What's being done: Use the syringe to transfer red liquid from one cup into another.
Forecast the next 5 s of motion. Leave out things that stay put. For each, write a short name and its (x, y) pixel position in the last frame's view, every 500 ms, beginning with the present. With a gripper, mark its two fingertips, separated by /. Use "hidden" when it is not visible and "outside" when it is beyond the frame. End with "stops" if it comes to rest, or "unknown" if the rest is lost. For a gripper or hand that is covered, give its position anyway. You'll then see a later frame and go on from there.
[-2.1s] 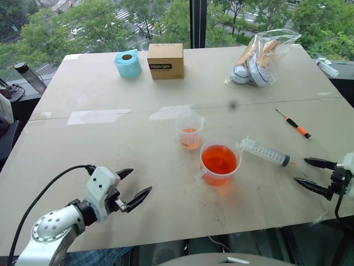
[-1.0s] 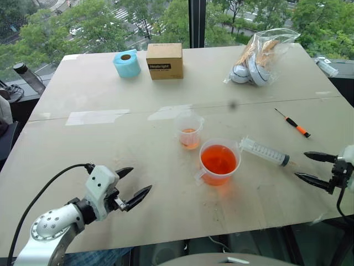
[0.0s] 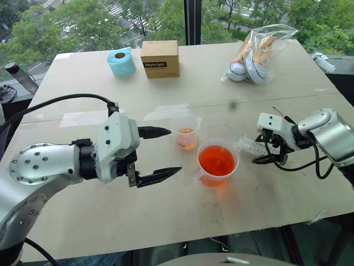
clear plastic syringe: (262, 151) (260, 121) (257, 83) (261, 52) (238, 96) (220, 132) (219, 131) (219, 131) (221, 129) (223, 127) (222, 126)
left gripper: (171, 132)/(183, 167) (172, 111)/(185, 147) (168, 84)/(184, 120) (165, 58)/(184, 93) (192, 75)/(203, 113) (216, 91)/(220, 129) (224, 102)/(226, 128) (224, 103)/(225, 127) (228, 101)/(229, 119) (234, 93)/(235, 113) (233, 81)/(236, 105)
right gripper: (255, 140)/(251, 161) (259, 104)/(249, 120) (266, 62)/(250, 72) (283, 24)/(261, 26) (252, 74)/(234, 85) (227, 114)/(212, 133) (226, 114)/(211, 133) (226, 114)/(211, 132) (227, 113)/(211, 128) stops

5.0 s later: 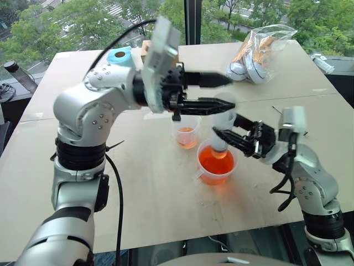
clear plastic syringe: (222, 126) (221, 118) (222, 47) (186, 60) (177, 77) (174, 81) (174, 84) (174, 90) (173, 93) (172, 90) (174, 68)
left gripper: (233, 81)/(236, 105) (218, 37)/(226, 79) (164, 9)/(182, 45) (153, 9)/(172, 43) (167, 26)/(184, 57) (173, 33)/(187, 59) (177, 36)/(185, 53) (179, 48)/(184, 63) (179, 56)/(185, 72) (172, 46)/(181, 67) (144, 0)/(160, 21)
right gripper: (230, 114)/(212, 128) (230, 104)/(212, 115) (239, 27)/(216, 33) (193, 45)/(174, 55) (180, 61)/(165, 75) (177, 67)/(162, 82) (176, 69)/(161, 85) (176, 73)/(161, 89) (175, 76)/(161, 90) (176, 71)/(161, 84) (181, 44)/(161, 54)

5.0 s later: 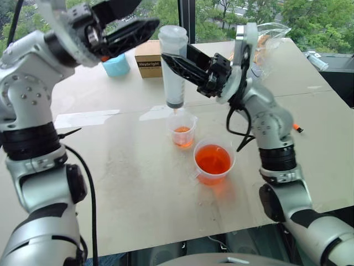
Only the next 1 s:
clear plastic syringe: (174, 68) (243, 105) (265, 140)
left gripper: (144, 0)/(160, 21) (137, 84)/(154, 107) (145, 132)/(160, 152)
right gripper: (181, 44)/(161, 54) (244, 83)/(232, 90) (260, 119)/(254, 121)

